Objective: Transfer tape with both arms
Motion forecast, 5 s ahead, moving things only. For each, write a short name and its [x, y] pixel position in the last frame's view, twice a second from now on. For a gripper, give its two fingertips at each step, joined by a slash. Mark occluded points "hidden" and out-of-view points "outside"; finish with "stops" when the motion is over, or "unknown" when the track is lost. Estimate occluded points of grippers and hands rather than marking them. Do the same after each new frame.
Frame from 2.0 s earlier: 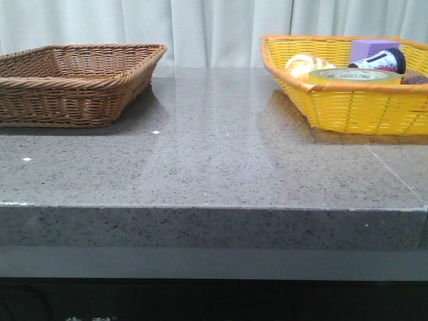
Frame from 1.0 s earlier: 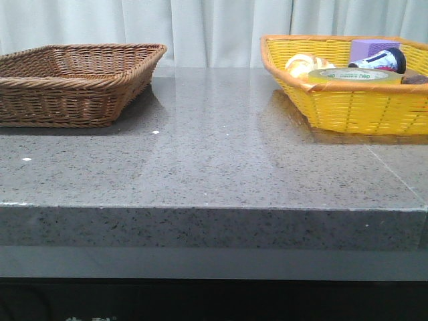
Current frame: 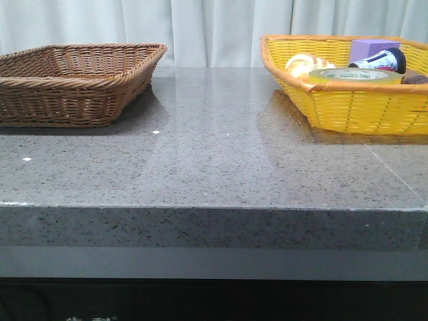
yellow tape roll: [355, 92] [355, 92] [355, 92] [355, 92] [355, 92] [355, 92] [355, 92] [352, 87] [359, 49] hidden hidden
robot's right gripper: outside outside outside outside outside [388, 32]/outside [359, 76]/[395, 80] [367, 83]/[382, 85] [376, 49]/[391, 51] outside outside

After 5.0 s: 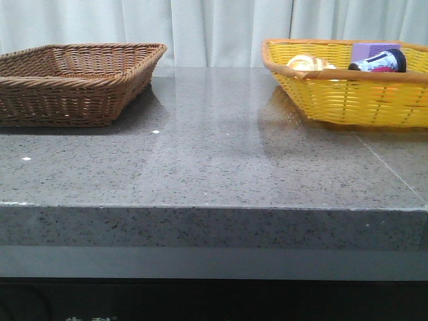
yellow tape roll: hidden [199, 61] [199, 108] [201, 120] stops
robot's left gripper: outside outside outside outside outside outside outside outside outside [168, 9]/[195, 16] [219, 86]/[244, 98]
robot's right gripper: outside [218, 44]/[232, 43] [219, 89]/[231, 86] [220, 106]/[232, 102] [210, 79]/[234, 74] outside outside outside stops

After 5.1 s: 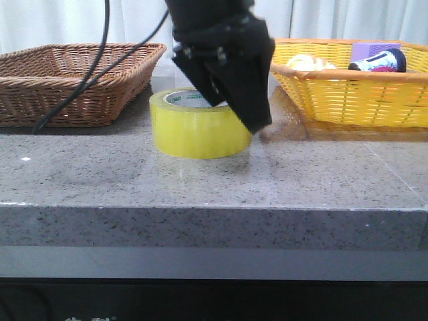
yellow tape roll: [201, 123] [206, 122] [218, 34] [107, 1] [80, 54] [85, 76] stops
robot's left gripper: [219, 101]/[244, 114] [224, 129]/[235, 135] [233, 37]/[244, 39] outside [98, 62]/[108, 64] [89, 45]/[114, 49] outside outside outside stops

